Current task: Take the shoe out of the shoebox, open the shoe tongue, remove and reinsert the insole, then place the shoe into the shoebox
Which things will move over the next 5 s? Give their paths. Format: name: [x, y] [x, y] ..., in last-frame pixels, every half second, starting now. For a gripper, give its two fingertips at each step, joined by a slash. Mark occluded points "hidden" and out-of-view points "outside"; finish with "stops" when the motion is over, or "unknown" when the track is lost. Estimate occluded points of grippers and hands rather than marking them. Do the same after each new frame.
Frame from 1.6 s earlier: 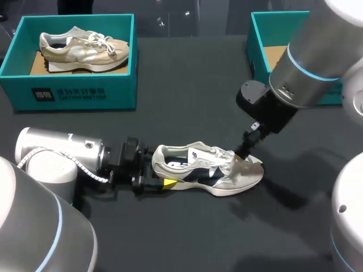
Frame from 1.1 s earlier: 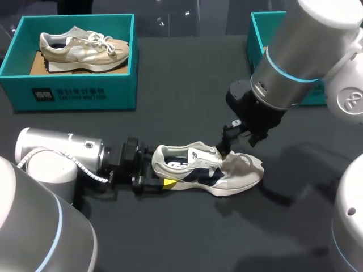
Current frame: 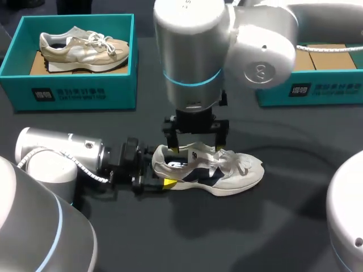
robot's right gripper: [178, 151]/[213, 149] [179, 153]/[212, 150] [178, 155]/[210, 150] [187, 159]/[216, 150] [194, 164]/[221, 153] [198, 163]/[223, 152] [216, 154]/[222, 152] [223, 151]/[224, 151] [238, 153]/[239, 153] [245, 158]/[248, 158] [250, 162]/[269, 162]

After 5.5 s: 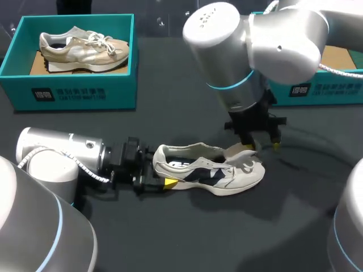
robot's right gripper: [255, 148]/[273, 147] [229, 125]/[245, 118] [210, 126]/[210, 125] [202, 133]/[202, 133] [180, 148]/[180, 148] [179, 156]/[179, 155] [181, 163]/[181, 163] [183, 167]/[183, 167] [196, 168]/[196, 167] [198, 171]/[201, 159] [196, 179]/[197, 169]

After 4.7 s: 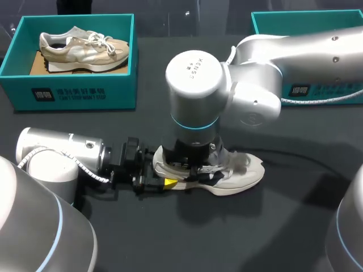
robot's right gripper: [197, 174]/[198, 162] [196, 179]/[197, 172] [198, 176]/[198, 176] [200, 166]/[200, 166] [199, 163]/[199, 163] [194, 173]/[196, 164] [198, 176]/[201, 163] [197, 179]/[198, 172] [197, 177]/[198, 172] [198, 166]/[198, 165] [202, 163]/[202, 162]

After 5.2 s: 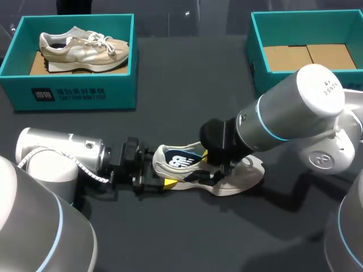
black insole with white logo: [208, 168] [206, 166] [205, 164] [206, 165] [206, 166] [202, 163] [195, 159] [191, 158] [187, 157] stops
robot's right gripper: [204, 161]/[204, 161] [205, 159]/[205, 159] [201, 160]/[201, 151] [198, 164]/[198, 153] [194, 163]/[194, 162] [195, 156]/[195, 155] [183, 152]/[183, 151] [176, 153]/[176, 151] [175, 157]/[174, 147] [180, 156]/[177, 144] [179, 153]/[177, 145]

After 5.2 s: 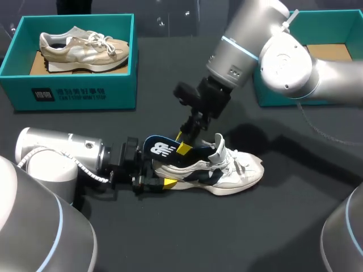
black insole with white logo: [187, 156] [187, 156] [187, 156] [184, 154] [175, 150] [168, 124] [173, 104] [185, 86] [198, 75] [213, 76] [226, 92]
robot's right gripper: [179, 154]/[178, 146] [179, 158]/[177, 152] [176, 160]/[175, 155] [172, 156]/[171, 155] [164, 151]/[163, 150] [155, 131]/[155, 130] [162, 103]/[161, 102] [171, 75]/[170, 74] [186, 68]/[185, 67] [209, 56]/[208, 55] [218, 77]/[217, 76]

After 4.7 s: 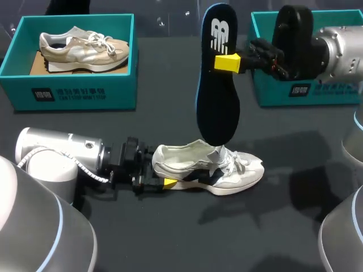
black insole with white logo: [218, 76] [228, 99] [230, 109] [228, 127] [232, 130] stops
robot's left gripper: [177, 159]/[177, 182] [177, 159]/[177, 182] [177, 159]/[177, 182] [177, 159]/[177, 182] [175, 158]/[175, 183] [165, 157]/[164, 183] [160, 154]/[159, 180] [152, 148]/[151, 174] [155, 145]/[154, 171] [162, 146]/[160, 172] [165, 145]/[162, 172]
robot's right gripper: [214, 62]/[213, 61] [223, 81]/[222, 80] [222, 95]/[221, 94] [220, 112]/[219, 111] [224, 117]/[223, 116] stops

